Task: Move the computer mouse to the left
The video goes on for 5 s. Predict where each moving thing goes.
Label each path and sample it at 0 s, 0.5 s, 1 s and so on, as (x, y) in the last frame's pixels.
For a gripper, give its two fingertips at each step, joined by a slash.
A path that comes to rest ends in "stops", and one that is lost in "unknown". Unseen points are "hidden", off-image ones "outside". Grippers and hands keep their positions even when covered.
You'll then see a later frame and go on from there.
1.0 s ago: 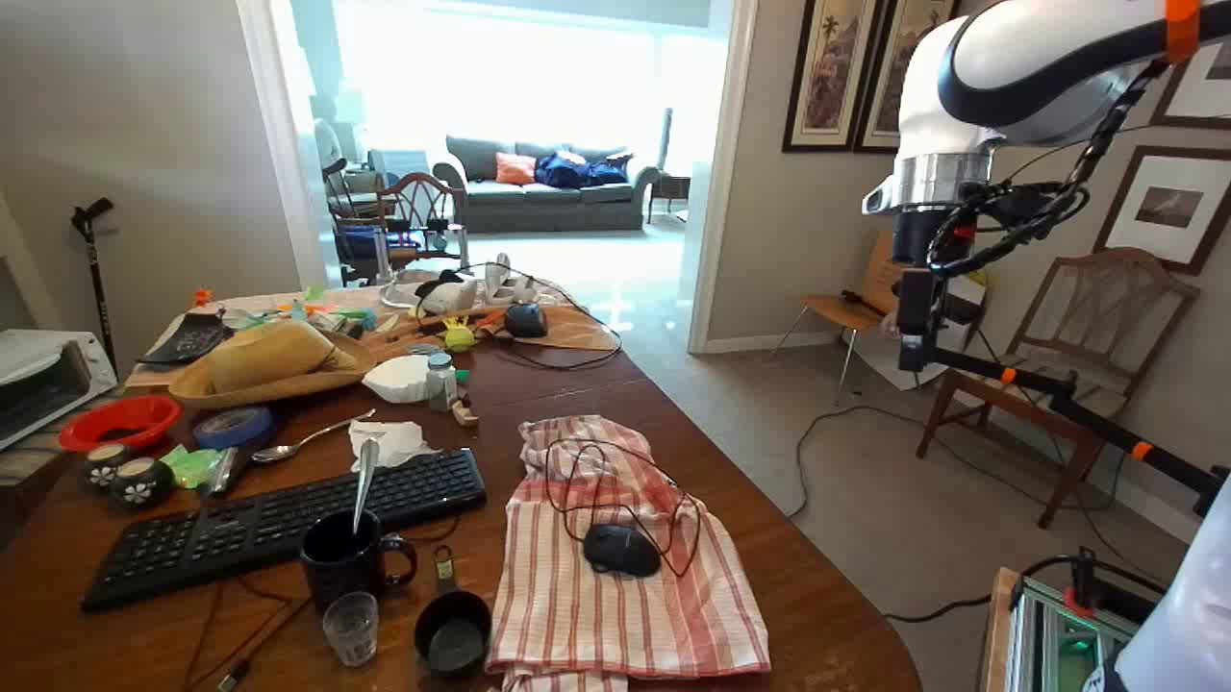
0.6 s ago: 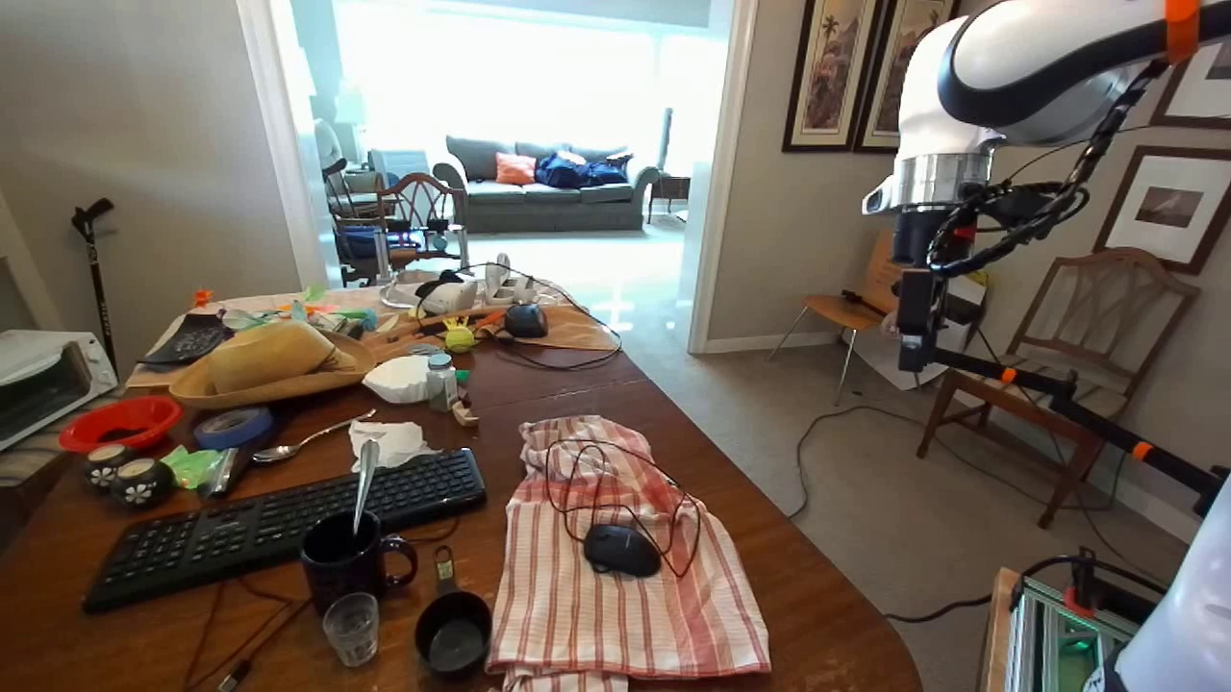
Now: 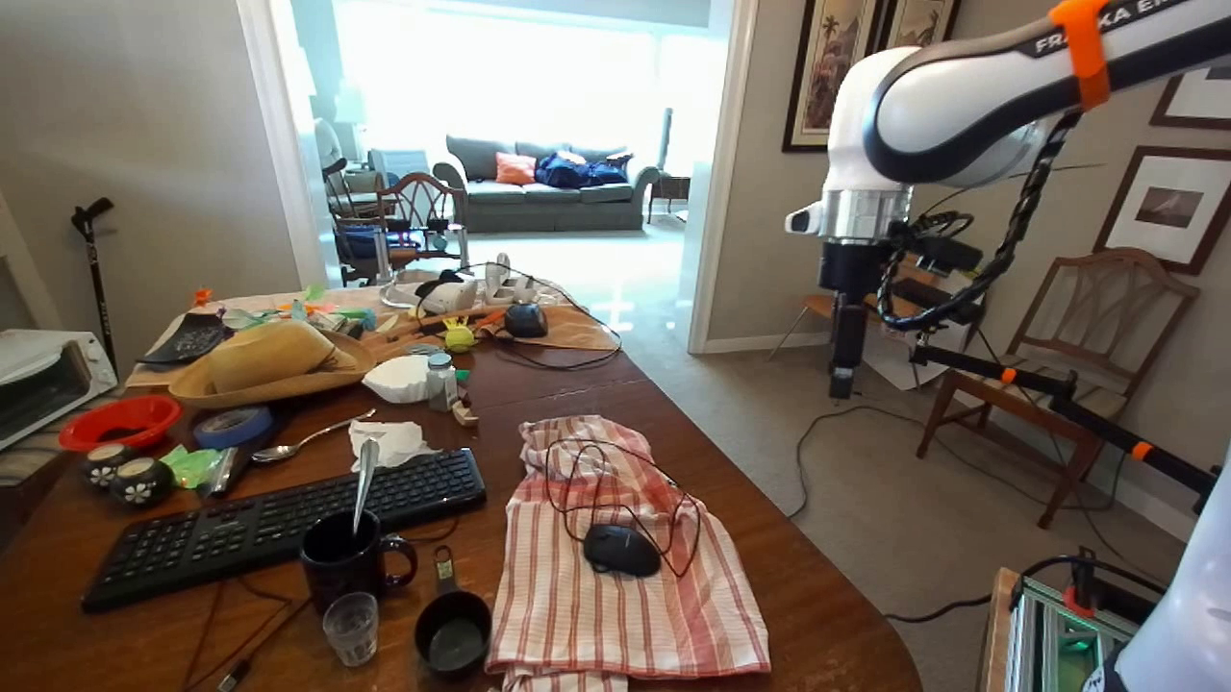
black computer mouse: (621, 550) (621, 550) (621, 550) (621, 550) (621, 550) (621, 550) (621, 550) (621, 550) (621, 550) (614, 550) (567, 561)
gripper: (835, 375)/(838, 397) (745, 432)/(761, 463) (687, 458)/(689, 491) (674, 478)/(667, 514) (668, 478)/(661, 514) (644, 486)/(635, 533) (645, 510)/(637, 561) (633, 516)/(626, 569) (623, 529)/(616, 572) (615, 532)/(607, 569) (572, 540)/(560, 581)

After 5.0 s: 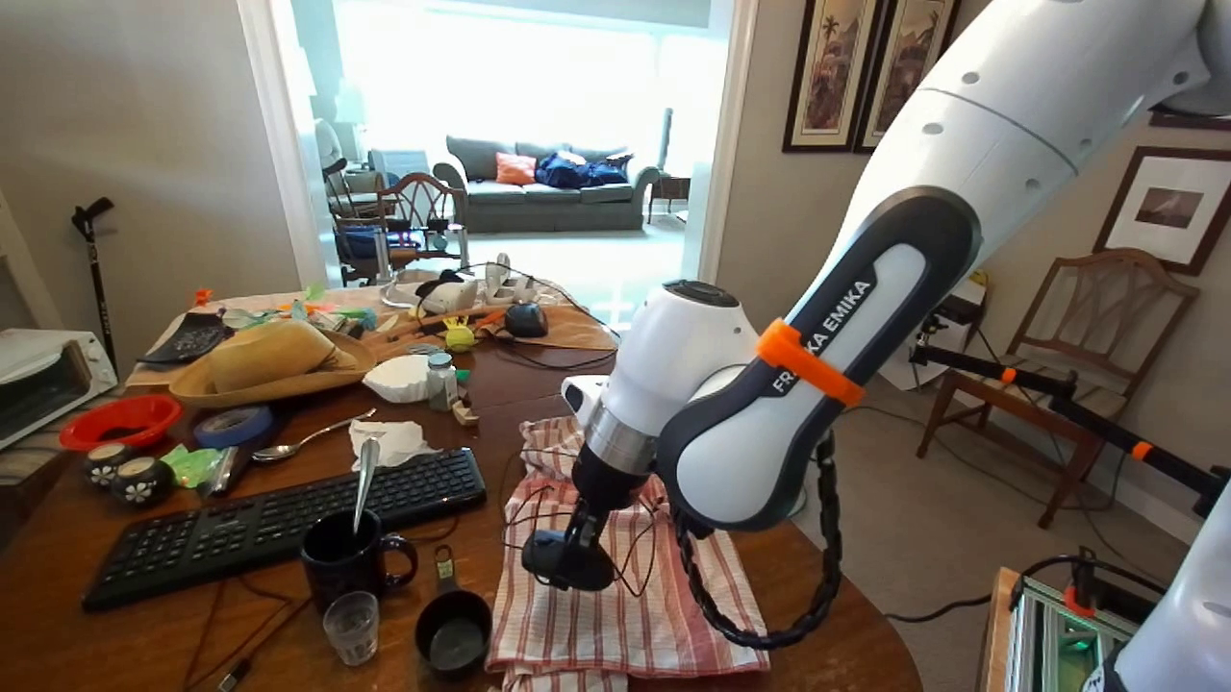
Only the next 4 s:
black computer mouse: (567, 561) (534, 569) hidden hidden hidden hidden hidden hidden hidden
gripper: (572, 540)/(560, 581) (544, 542)/(528, 586) (501, 630)/(468, 687) outside outside outside (437, 677)/outside (525, 502)/(490, 592) (628, 392)/(587, 440)

